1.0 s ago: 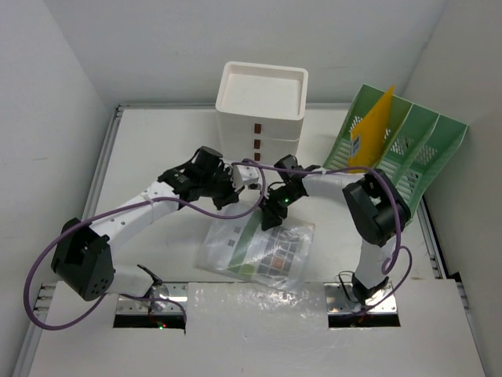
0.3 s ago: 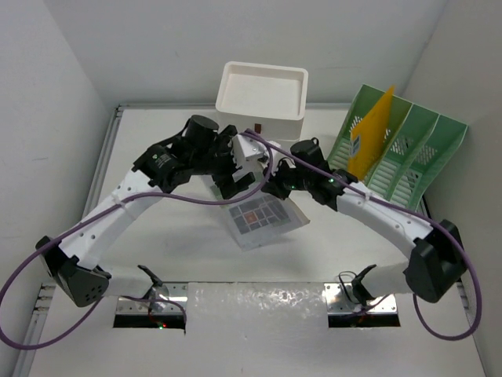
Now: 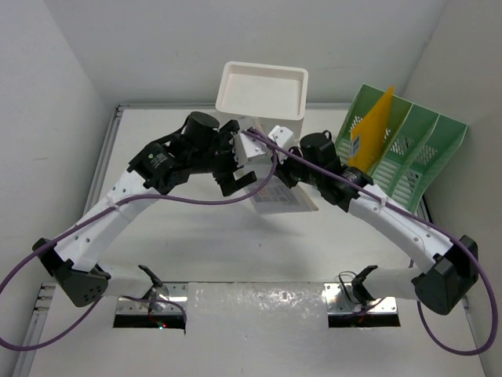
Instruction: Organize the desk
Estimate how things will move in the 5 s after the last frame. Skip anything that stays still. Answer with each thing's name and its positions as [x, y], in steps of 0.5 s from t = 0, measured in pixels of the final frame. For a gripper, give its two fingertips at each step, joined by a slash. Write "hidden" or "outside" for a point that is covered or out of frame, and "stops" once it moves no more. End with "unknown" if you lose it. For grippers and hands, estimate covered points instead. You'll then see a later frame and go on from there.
clear plastic document pouch: [271, 170] [275, 145] [395, 73] [424, 75] [431, 102] [417, 127] [412, 145] [416, 146] [418, 144] [410, 148] [415, 152]
robot's left gripper: [233, 145]/[245, 177] [233, 129]/[246, 163] [185, 125]/[214, 143] [189, 133]/[217, 150] [191, 140]/[218, 158] stops
robot's right gripper: [273, 169]/[274, 168] [287, 148]/[287, 147] [401, 50]/[402, 50] [426, 83]/[427, 83] [432, 114]/[433, 114] [413, 137]/[414, 137] [401, 143]/[418, 151] [410, 143]/[412, 145] [419, 131]/[420, 131] [407, 149]/[408, 149] [401, 135]/[434, 151]

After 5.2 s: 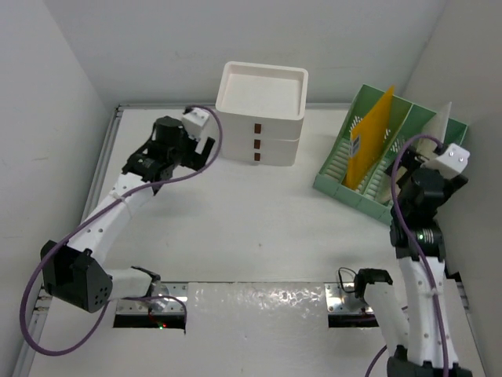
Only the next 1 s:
robot's left gripper: [176, 141]/[203, 155] [150, 167]/[178, 176] [146, 169]/[175, 176]
robot's right gripper: [406, 158]/[438, 177] [390, 207]/[421, 225] [380, 217]/[408, 236]

